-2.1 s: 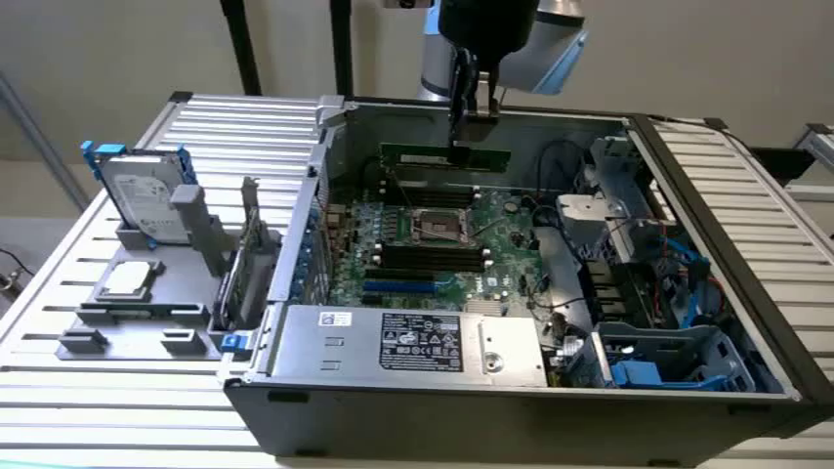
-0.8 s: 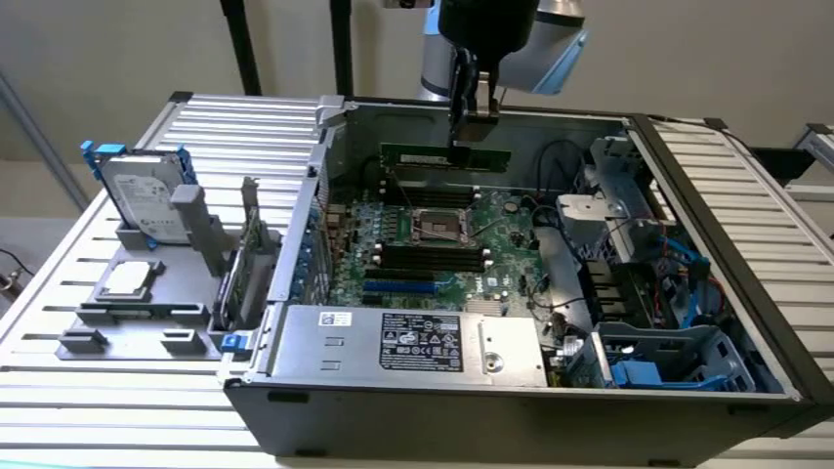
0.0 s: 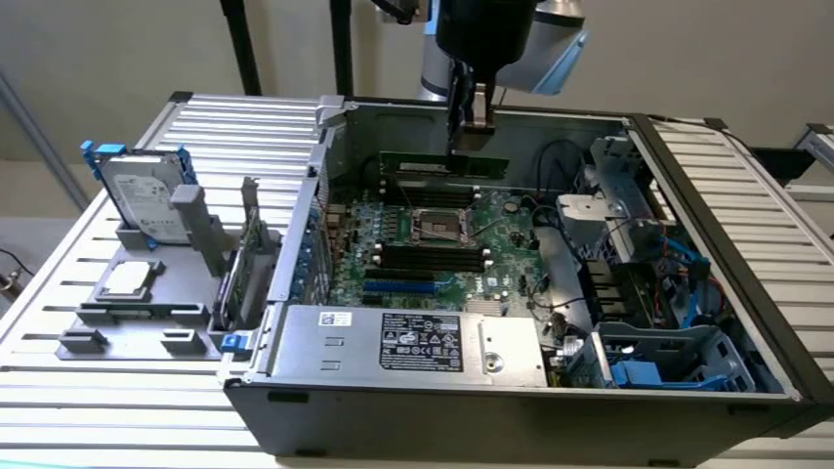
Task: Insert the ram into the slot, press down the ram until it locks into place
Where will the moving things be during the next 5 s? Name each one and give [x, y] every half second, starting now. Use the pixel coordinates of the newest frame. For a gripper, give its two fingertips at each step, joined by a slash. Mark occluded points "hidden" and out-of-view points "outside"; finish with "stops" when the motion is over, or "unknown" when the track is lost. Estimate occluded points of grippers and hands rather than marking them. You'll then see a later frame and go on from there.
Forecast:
green RAM stick: [443, 165] [442, 172] [441, 178] [439, 184] [438, 190] [438, 197] [438, 203] [439, 209] [440, 215] [442, 221] [444, 228]
gripper: [459, 154]/[459, 155] [457, 160]/[457, 162] [455, 166]/[455, 168] [454, 172]/[454, 174] [452, 178]/[453, 180] [451, 184]/[451, 186] [450, 190]/[451, 192] [451, 196]/[451, 198] [451, 202]/[451, 203] [452, 207]/[452, 209] [453, 213]/[453, 215]

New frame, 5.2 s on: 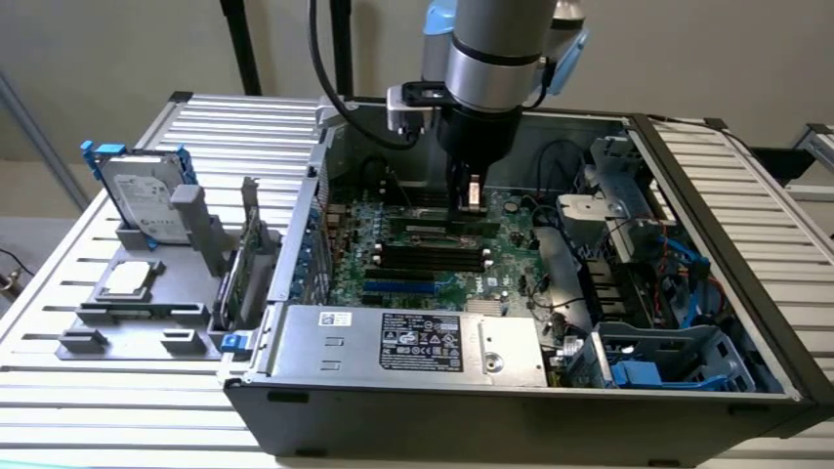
green RAM stick: [444, 231] [444, 235] [442, 241] [439, 246] [436, 249] [434, 252] stops
gripper: [454, 216]/[454, 217] [453, 221]/[453, 223] [452, 226]/[452, 228] [449, 232]/[449, 234] [445, 236]/[445, 238] stops

